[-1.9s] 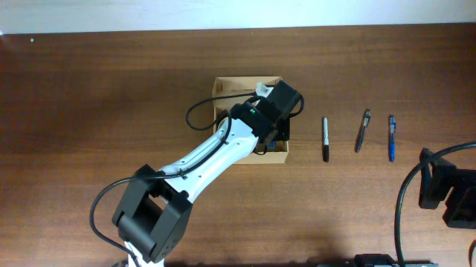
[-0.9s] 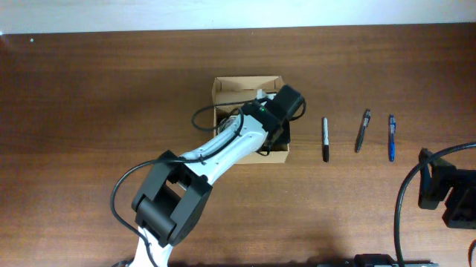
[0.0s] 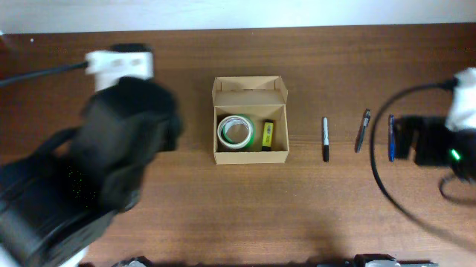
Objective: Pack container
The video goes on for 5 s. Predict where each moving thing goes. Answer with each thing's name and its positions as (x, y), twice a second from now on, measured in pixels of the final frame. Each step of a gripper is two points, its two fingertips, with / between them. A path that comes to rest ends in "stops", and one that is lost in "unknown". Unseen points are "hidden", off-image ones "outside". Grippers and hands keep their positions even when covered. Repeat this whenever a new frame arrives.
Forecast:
white marker with black cap: (325, 139) (325, 139) (325, 139) (325, 139) (325, 139) (325, 139) (328, 133) (337, 116) (345, 99) (363, 68) (329, 65)
robot's left gripper: (125, 98)/(161, 96) (26, 135)/(69, 124) (41, 131)/(85, 121) (57, 131)/(101, 123) (65, 132)/(110, 125) (42, 145)/(91, 135) (36, 150)/(85, 139) (36, 150)/(85, 139) (19, 152)/(85, 136) (13, 154)/(87, 135) (12, 154)/(85, 135)
robot's right gripper: (395, 126)/(453, 127) (352, 136)/(395, 137) (333, 150)/(370, 151) (317, 130)/(348, 128) (316, 141)/(344, 138) (318, 145)/(342, 142) (325, 143)/(336, 142) (330, 143)/(331, 143) (342, 106)/(343, 106) (366, 78)/(366, 78) (324, 65)/(325, 65)

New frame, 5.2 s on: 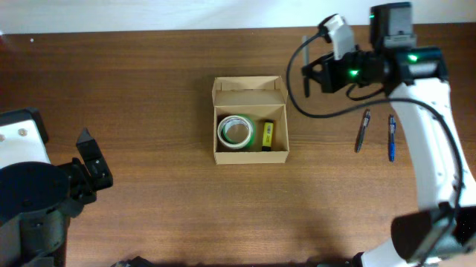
white marker with black cap: (306, 67) (283, 107) (261, 147) (261, 137) (262, 127) (260, 121) (249, 130) (247, 140) (250, 143) (254, 141) (257, 139)
robot's right gripper: (306, 71)/(306, 71) (253, 132)/(253, 131) (263, 150)/(263, 150) (272, 124)/(272, 123) (276, 109)/(277, 109) (248, 115)/(249, 115) (242, 122)/(242, 122) (244, 140)/(244, 140) (244, 144)/(244, 144) (250, 140)/(250, 140) (258, 143)/(258, 143)

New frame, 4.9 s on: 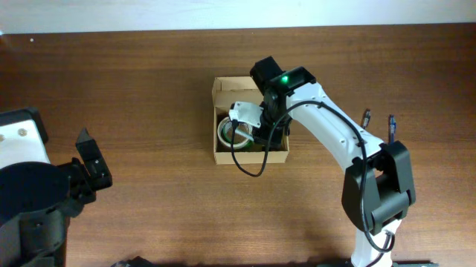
robot's right gripper: (258, 141)/(258, 141) (255, 150)/(258, 137) (249, 139)/(254, 124) (321, 76)/(341, 74) (357, 128)/(380, 133) (348, 133)/(364, 137) stops

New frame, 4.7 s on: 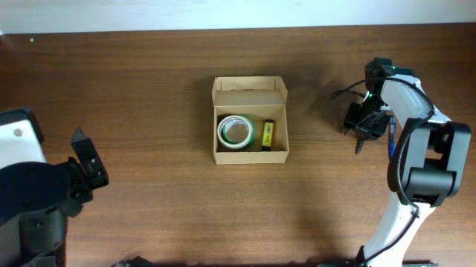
dark grey pen: (364, 133) (364, 133) (364, 133) (364, 133) (364, 133) (364, 133) (366, 122) (354, 75) (275, 62) (262, 104) (248, 146)
robot's right gripper: (347, 133)/(361, 139) (350, 125)/(365, 131) (358, 125)/(373, 132) (359, 128)/(375, 134) (358, 133)/(372, 138) (358, 138)/(365, 141) (361, 140)/(361, 140) (366, 70)/(366, 70) (265, 76)/(265, 76) (252, 141)/(252, 141) (254, 162)/(254, 161)

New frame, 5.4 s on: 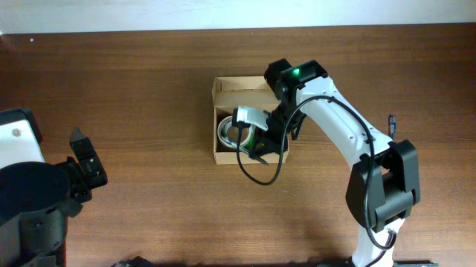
dark grey pen: (245, 151) (253, 131) (255, 134) (254, 135) (252, 138) stops
robot's left gripper: (1, 155)/(77, 134) (3, 155)/(79, 134) (4, 154)/(79, 134) (7, 154)/(81, 134) (7, 154)/(82, 134) (7, 154)/(82, 134) (15, 153)/(88, 136) stops
robot's right gripper: (252, 157)/(252, 157) (260, 137)/(260, 137) (262, 141)/(262, 140) (261, 150)/(263, 144) (260, 147)/(262, 139) (254, 108)/(262, 96) (332, 76)/(351, 77) (377, 96)/(401, 101) (394, 126)/(416, 133) (383, 133)/(405, 139) (382, 135)/(401, 138)

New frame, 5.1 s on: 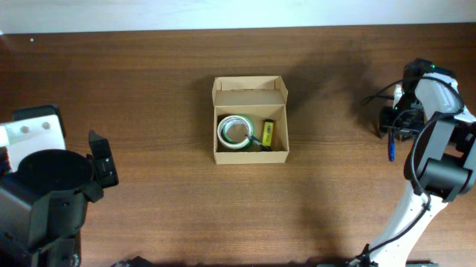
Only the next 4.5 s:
blue pen: (391, 138) (389, 138) (387, 137) (387, 137) (388, 136) (395, 131) (362, 115) (317, 112) (283, 112) (259, 108)
robot's right gripper: (381, 137)/(400, 140) (385, 138)/(385, 138) (385, 138)/(386, 138) (385, 138)/(385, 138) (385, 138)/(385, 138) (397, 126)/(397, 126) (364, 112)/(364, 112) (269, 125)/(269, 125) (254, 139)/(254, 139) (262, 104)/(262, 104)

